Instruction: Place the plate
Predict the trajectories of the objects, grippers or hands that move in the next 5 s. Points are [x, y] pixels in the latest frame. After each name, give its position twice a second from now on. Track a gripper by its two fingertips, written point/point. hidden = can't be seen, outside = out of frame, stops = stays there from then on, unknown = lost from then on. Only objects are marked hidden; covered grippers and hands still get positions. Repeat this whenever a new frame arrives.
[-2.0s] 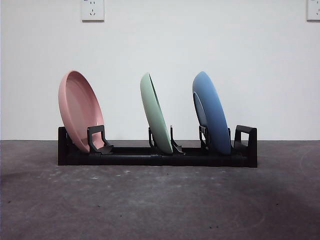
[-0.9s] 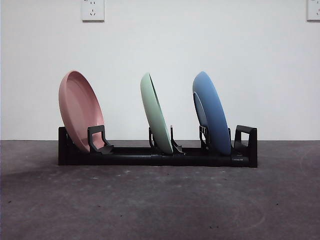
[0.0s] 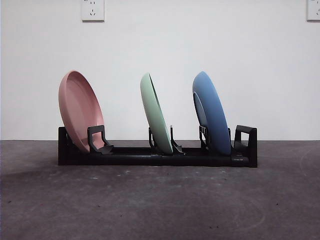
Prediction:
blue plate: [212, 113] [212, 113] [212, 113] [212, 113] [212, 113] [212, 113] [211, 113] [212, 104] [227, 49] [261, 18] [279, 50]
right gripper: outside outside [228, 5]/[251, 33] [198, 29]/[222, 62] [192, 55]/[212, 79] [194, 70]/[209, 83] [195, 77]/[201, 80] [198, 68]/[202, 68] outside outside outside

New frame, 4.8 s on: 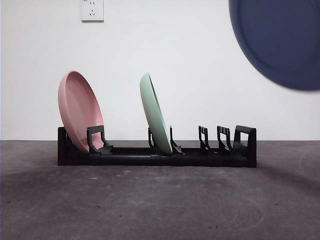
blue plate: [293, 26] [257, 92] [226, 151] [210, 188] [206, 199] stops
left gripper: outside outside outside outside outside outside [41, 49]/[82, 62] [55, 57]/[85, 73] [64, 65]/[86, 81] [65, 71]/[79, 81] [65, 73]/[71, 79]
right gripper: outside outside [172, 145]/[179, 138] [138, 183]/[165, 168] [107, 179]/[169, 153] outside outside outside outside outside outside

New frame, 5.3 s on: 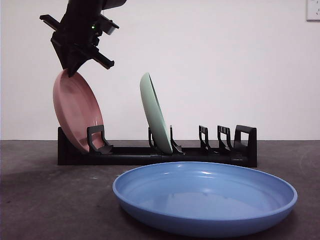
pink plate: [78, 111] [77, 109] [77, 92] [83, 56] [91, 13] [125, 1] [125, 4] [147, 81] [181, 127] [207, 160] [207, 177]
left gripper: [66, 72]/[70, 77] [66, 69]/[70, 74] [68, 52]/[73, 57] [62, 20]/[66, 25] outside outside outside [90, 67]/[97, 61] [124, 114]/[130, 110] [143, 141]/[149, 137] [143, 151]/[152, 146]

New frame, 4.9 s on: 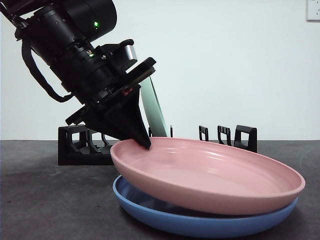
pink plate: [207, 175] [205, 185] [205, 189] stops
left gripper: [144, 151]/[150, 148] [137, 150]/[161, 138] [118, 121]/[160, 95] [99, 85]/[144, 49] outside outside outside outside outside outside outside
right gripper: outside outside outside outside outside outside outside [149, 2]/[180, 9] [132, 17]/[165, 42] [128, 52]/[156, 76] [134, 73]/[151, 84]

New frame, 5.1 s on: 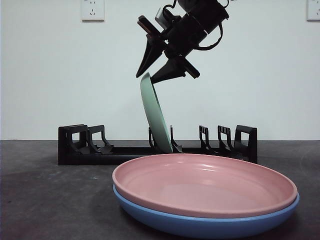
green plate: [156, 113] [154, 111] [154, 73] [168, 40] [190, 24] [216, 32] [231, 78] [223, 140] [215, 151] [210, 160] [205, 181]
right gripper: [137, 77]/[150, 83] [139, 80]/[143, 81] [140, 37]/[144, 38] outside outside outside [200, 47]/[205, 42] [181, 138]/[186, 131] [170, 151]/[175, 145] [157, 154]/[172, 144] [139, 149]/[190, 122]

